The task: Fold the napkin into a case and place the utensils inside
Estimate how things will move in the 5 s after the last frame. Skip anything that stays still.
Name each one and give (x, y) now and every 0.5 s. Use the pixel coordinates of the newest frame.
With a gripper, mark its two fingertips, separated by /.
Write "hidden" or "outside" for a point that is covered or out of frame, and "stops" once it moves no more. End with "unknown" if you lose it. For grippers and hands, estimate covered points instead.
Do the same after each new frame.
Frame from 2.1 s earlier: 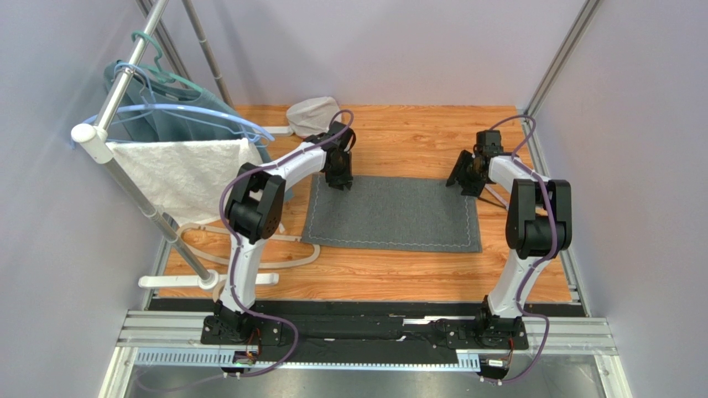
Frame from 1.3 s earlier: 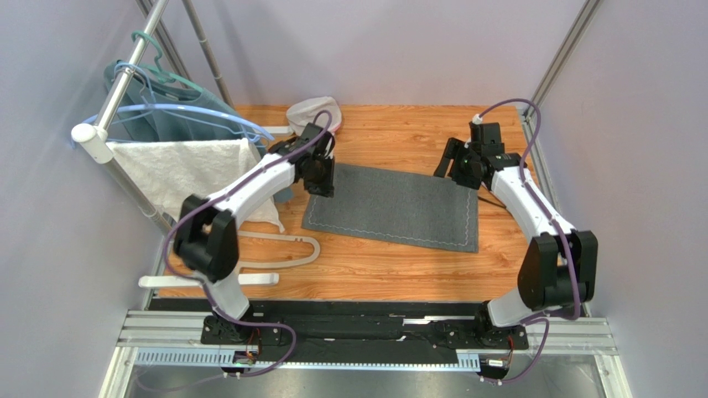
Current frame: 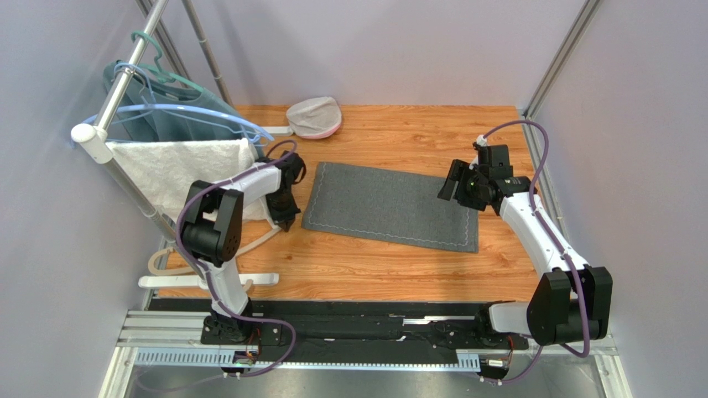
robot's left gripper: (286, 229)/(286, 229) (295, 195)/(295, 195) (343, 204)/(343, 204) (330, 220)/(332, 219) (316, 186)/(316, 186) (303, 187)/(303, 187) (302, 186)/(302, 186) (327, 181)/(327, 181) (362, 196)/(362, 196) (374, 209)/(374, 209) (377, 205)/(377, 205)
robot's right gripper: (440, 196)/(460, 203) (441, 201)/(462, 208) (442, 205)/(457, 211) (436, 226)/(450, 231) (426, 186)/(438, 192) (437, 185)/(448, 190) (443, 180)/(455, 186) (444, 180)/(456, 184) (452, 193)/(472, 200) (455, 211)/(471, 215) (460, 211)/(460, 211)

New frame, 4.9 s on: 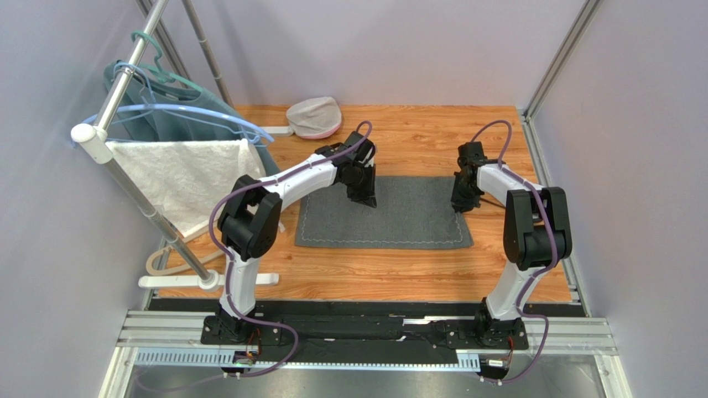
grey stitched napkin: (383, 212) (397, 211) (410, 230) (405, 230) (395, 231) (387, 231) stops
robot's left gripper: (376, 206)/(376, 206) (392, 209)/(392, 209) (421, 228)/(421, 228) (364, 221)/(364, 221) (362, 235)/(362, 235) (351, 232)/(351, 232) (345, 240)/(345, 240) (345, 240)/(345, 240) (332, 230)/(341, 230) (368, 190)/(376, 191) (364, 200)/(372, 201)
robot's right gripper: (459, 211)/(460, 211) (468, 199)/(468, 199) (468, 193)/(468, 193) (461, 194)/(461, 194) (395, 203)/(395, 203) (387, 206)/(387, 206) (370, 213)/(370, 213) (360, 216)/(360, 216) (391, 200)/(410, 203) (410, 220)/(417, 222) (401, 234)/(407, 235)

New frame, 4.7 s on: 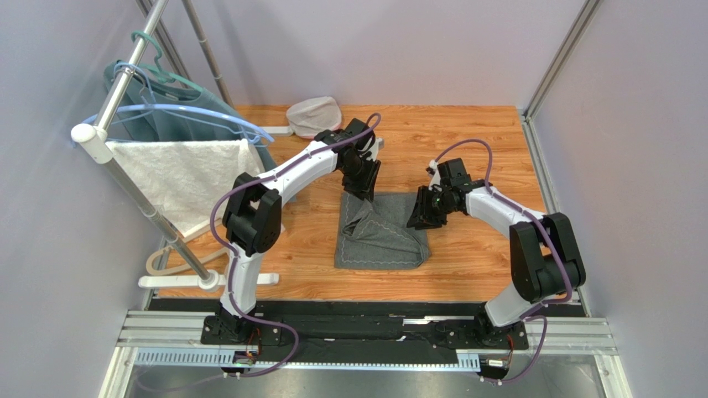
robot's left gripper: (365, 199)/(373, 201) (364, 199)/(372, 201) (367, 199)/(376, 202) (364, 208)/(372, 211) (353, 204)/(353, 204) (337, 189)/(346, 190) (335, 190)/(344, 190) (370, 196)/(370, 196) (364, 226)/(365, 226) (361, 220)/(366, 221) (369, 229)/(374, 230)
robot's right gripper: (408, 225)/(415, 227) (399, 259)/(404, 260) (390, 227)/(399, 229) (384, 226)/(395, 231) (373, 228)/(383, 233) (362, 238)/(371, 241) (343, 248)/(351, 249) (389, 249)/(395, 250) (413, 225)/(419, 227) (409, 222)/(422, 225) (402, 205)/(408, 206)

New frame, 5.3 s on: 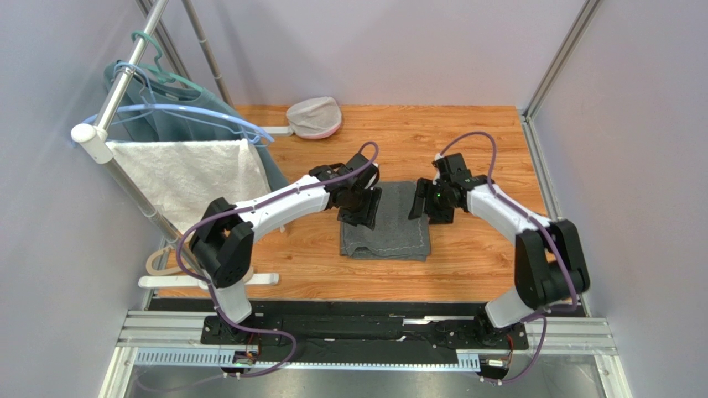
robot's left gripper: (357, 225)/(373, 228) (361, 238)/(362, 238) (342, 245)/(352, 246) (329, 256)/(345, 257) (335, 258)/(347, 256) (344, 257)/(346, 256) (346, 251)/(346, 251) (349, 245)/(349, 245) (343, 231)/(343, 231) (337, 243)/(337, 243) (338, 247)/(338, 247)
robot's right gripper: (410, 218)/(429, 222) (417, 235)/(435, 240) (417, 237)/(435, 243) (418, 251)/(428, 255) (419, 251)/(427, 255) (419, 251)/(428, 255) (419, 250)/(429, 255) (423, 253)/(424, 254) (425, 243)/(425, 243) (420, 255)/(420, 255) (419, 257)/(421, 258)

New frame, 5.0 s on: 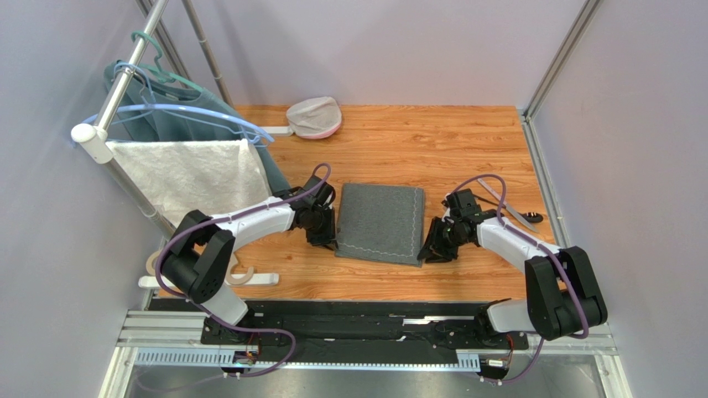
robot's left gripper: (333, 248)/(336, 247) (335, 234)/(340, 234) (334, 248)/(338, 248) (344, 237)/(345, 237) (344, 225)/(348, 225) (351, 198)/(353, 197) (349, 216)/(353, 215) (362, 258)/(364, 258) (360, 258)/(362, 259) (361, 254)/(363, 254) (361, 262)/(363, 263)
robot's right gripper: (419, 257)/(425, 260) (410, 246)/(419, 250) (413, 250)/(417, 252) (406, 203)/(412, 205) (413, 190)/(420, 192) (413, 189)/(418, 190) (421, 198)/(439, 201) (435, 246)/(445, 249) stops

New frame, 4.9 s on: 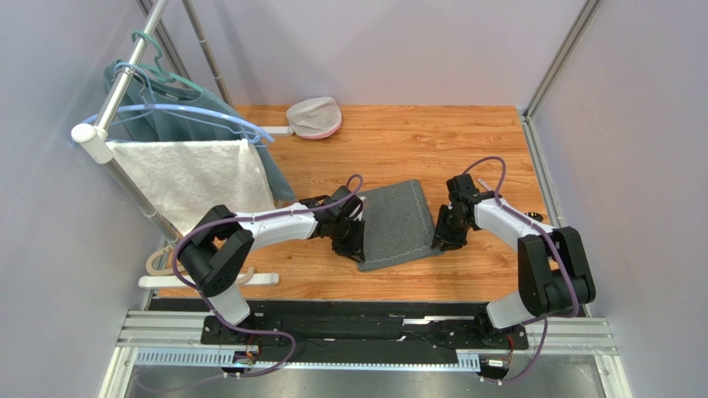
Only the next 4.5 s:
robot's left gripper: (361, 261)/(364, 261) (362, 263)/(364, 263) (353, 243)/(356, 243) (341, 237)/(344, 237) (334, 236)/(337, 236) (334, 238)/(337, 238) (351, 234)/(354, 234) (376, 229)/(379, 229) (363, 241)/(366, 241) (370, 237)/(372, 237)
robot's right gripper: (433, 246)/(441, 249) (437, 246)/(437, 246) (409, 228)/(410, 228) (362, 204)/(362, 204) (357, 203)/(357, 203) (352, 198)/(353, 199) (369, 201)/(384, 205) (409, 196)/(412, 196) (402, 183)/(404, 183) (401, 178)/(404, 179)

